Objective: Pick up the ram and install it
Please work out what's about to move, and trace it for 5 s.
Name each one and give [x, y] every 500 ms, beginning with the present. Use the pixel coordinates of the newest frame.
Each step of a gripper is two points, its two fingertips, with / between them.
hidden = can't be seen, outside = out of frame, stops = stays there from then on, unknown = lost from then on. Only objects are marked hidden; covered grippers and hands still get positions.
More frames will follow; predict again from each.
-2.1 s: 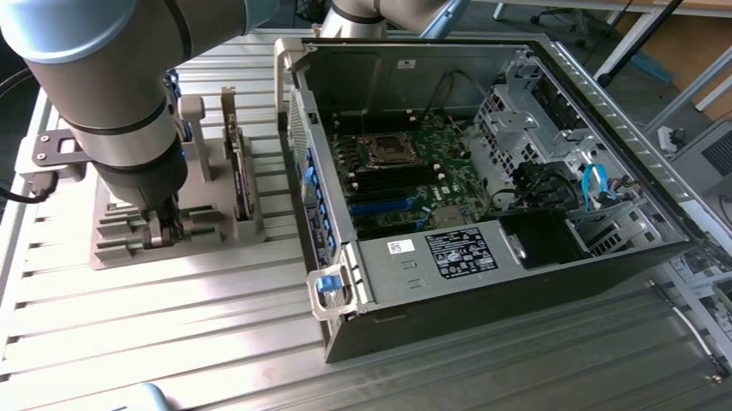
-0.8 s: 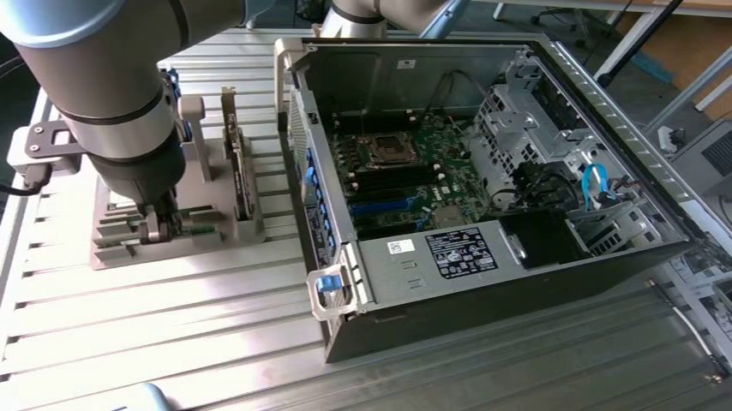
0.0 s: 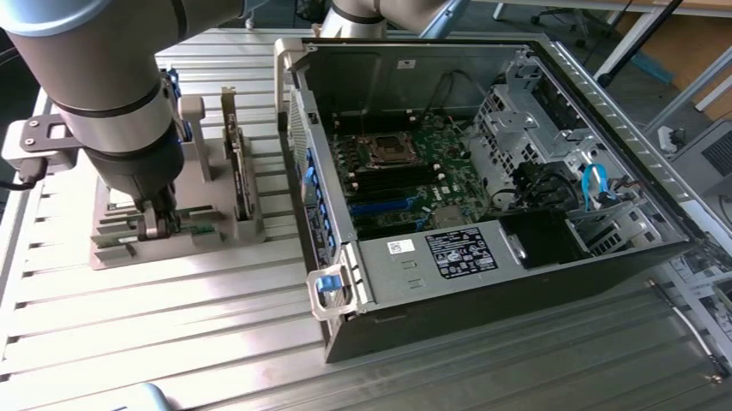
green RAM stick: [152, 233] [151, 231] [150, 229] [149, 226] [147, 224] [146, 221] [144, 219] [142, 216] [140, 214] [139, 212] [137, 209]
gripper: [169, 228]/[169, 230] [169, 227]/[169, 228] [168, 224]/[168, 226] [166, 222]/[166, 223] [165, 219]/[165, 221] [164, 216]/[164, 218] [163, 213]/[163, 215] [162, 211]/[162, 212] [161, 208]/[161, 210] [159, 205]/[159, 206] [158, 202]/[158, 204]

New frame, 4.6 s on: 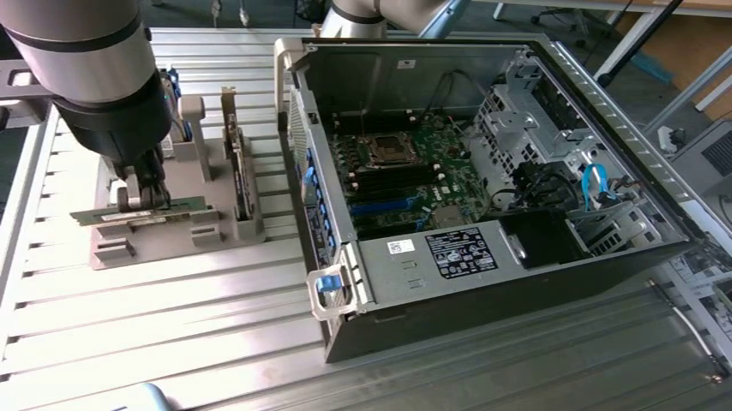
green RAM stick: [138, 211] [137, 209] [135, 206] [134, 202] [131, 199] [129, 195] [126, 190] [124, 186] [121, 182] [118, 178] [116, 173]
gripper: [159, 204]/[159, 206] [158, 201]/[158, 203] [156, 198]/[156, 200] [155, 195]/[155, 196] [153, 191]/[153, 193] [152, 187]/[152, 189] [150, 183]/[150, 184] [148, 177]/[148, 179] [146, 173]/[146, 175] [144, 169]/[144, 170] [142, 164]/[142, 166]

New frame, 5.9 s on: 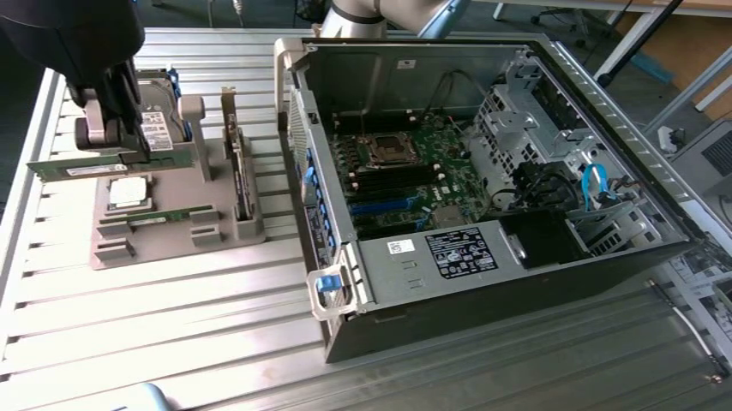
green RAM stick: [111, 166] [107, 159] [103, 154] [101, 150] [98, 145] [97, 141] [99, 140] [100, 140] [102, 139] [104, 138] [112, 138]
gripper: [138, 155]/[138, 157] [135, 147]/[135, 149] [133, 143]/[133, 144] [131, 138]/[131, 140] [129, 134]/[129, 135] [127, 128]/[127, 130] [126, 126]/[126, 128] [126, 126]/[126, 128] [129, 126]/[129, 128] [135, 125]/[135, 127] [143, 125]/[143, 127]

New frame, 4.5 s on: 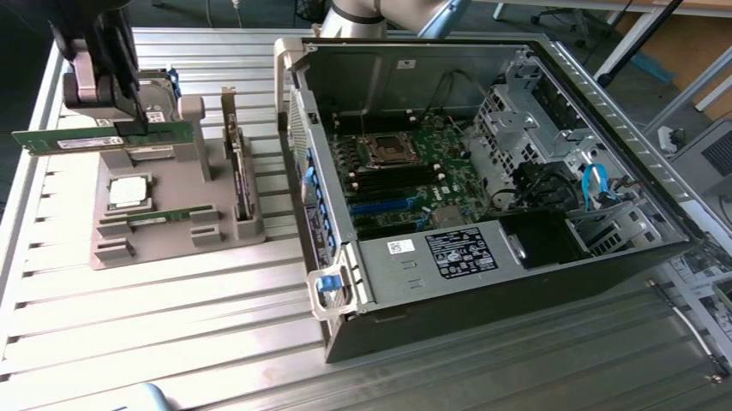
green RAM stick: [104, 138] [112, 138] [120, 137] [127, 136] [135, 136] [144, 135] [154, 135] [163, 134] [173, 134] [181, 133] [188, 132]
gripper: [135, 125]/[135, 127] [143, 125]/[143, 127] [150, 125]/[150, 126] [157, 124]/[157, 126] [165, 124]/[165, 126] [173, 124]/[173, 125] [181, 123]/[181, 125] [190, 123]/[190, 124] [199, 122]/[199, 124] [207, 122]/[207, 123] [215, 121]/[215, 123]

